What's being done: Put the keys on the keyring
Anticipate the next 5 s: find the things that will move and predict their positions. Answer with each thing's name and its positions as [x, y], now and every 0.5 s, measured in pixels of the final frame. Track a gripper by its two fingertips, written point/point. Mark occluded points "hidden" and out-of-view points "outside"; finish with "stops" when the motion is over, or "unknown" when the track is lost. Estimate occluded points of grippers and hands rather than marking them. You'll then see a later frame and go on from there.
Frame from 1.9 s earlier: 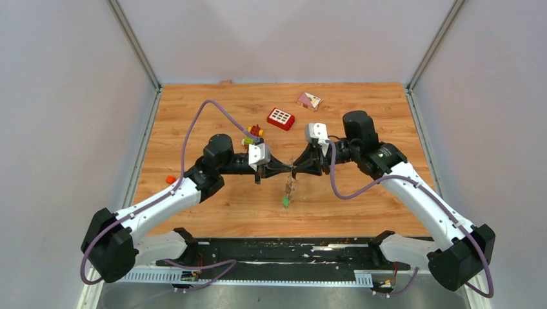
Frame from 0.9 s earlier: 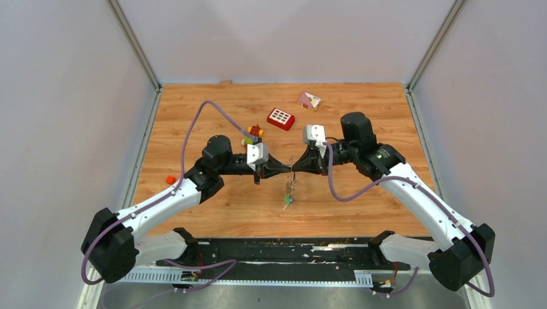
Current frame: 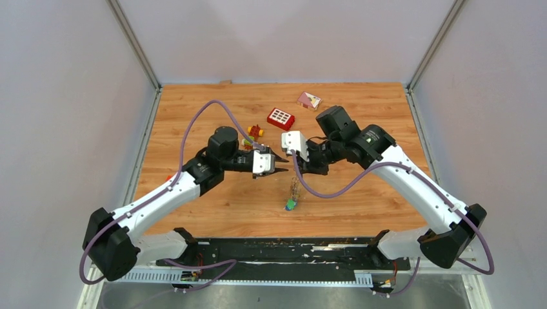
robot's right gripper: [299, 172]/[299, 171] [298, 173]/[298, 172] [297, 173]/[297, 172] [297, 174]/[297, 173] [299, 171]/[299, 166] [301, 173]/[301, 162] [295, 169]/[295, 160] [293, 169]/[293, 162] [292, 166]/[292, 165] stops

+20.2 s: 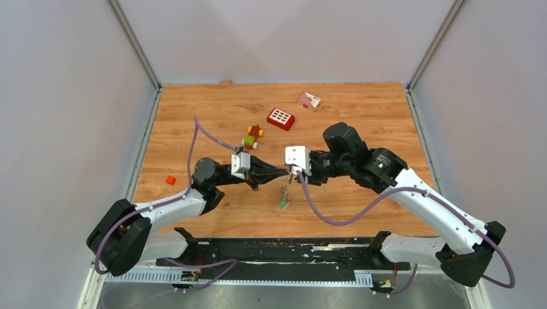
robot's right gripper: [295, 178]/[295, 168] [290, 175]/[289, 171] [290, 174]/[290, 173] [294, 175]/[294, 174] [293, 177]/[293, 176] [293, 177]/[293, 176] [296, 181]/[295, 174] [294, 181]/[293, 170] [290, 184]/[290, 175] [289, 185]/[289, 175] [287, 184]/[286, 179]

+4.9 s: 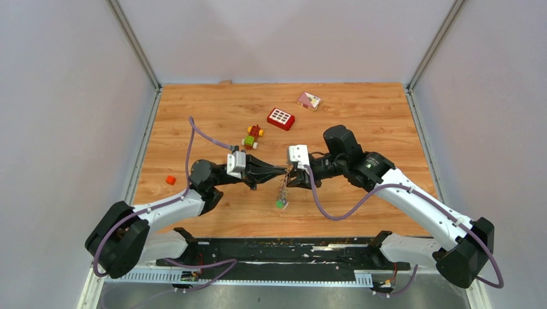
metal keyring with tagged keys: [285, 182] [285, 181] [286, 181] [287, 181] [286, 181] [307, 182] [321, 185] [332, 193] [335, 192] [338, 190] [343, 186]
robot's left gripper: [287, 170]/[287, 170] [286, 169]/[286, 169] [287, 172]/[287, 172] [287, 172]/[287, 172] [288, 168]/[288, 168] [289, 154]/[293, 173] [286, 151]/[291, 173] stops
robot's right gripper: [287, 184]/[286, 178] [291, 181]/[290, 176] [294, 177]/[294, 172] [295, 174]/[295, 168] [298, 169]/[299, 164] [317, 165]/[318, 160] [351, 170]/[352, 165] [372, 191]/[373, 186] [372, 190]/[373, 186] [375, 188]/[376, 184] [384, 189]/[386, 184]

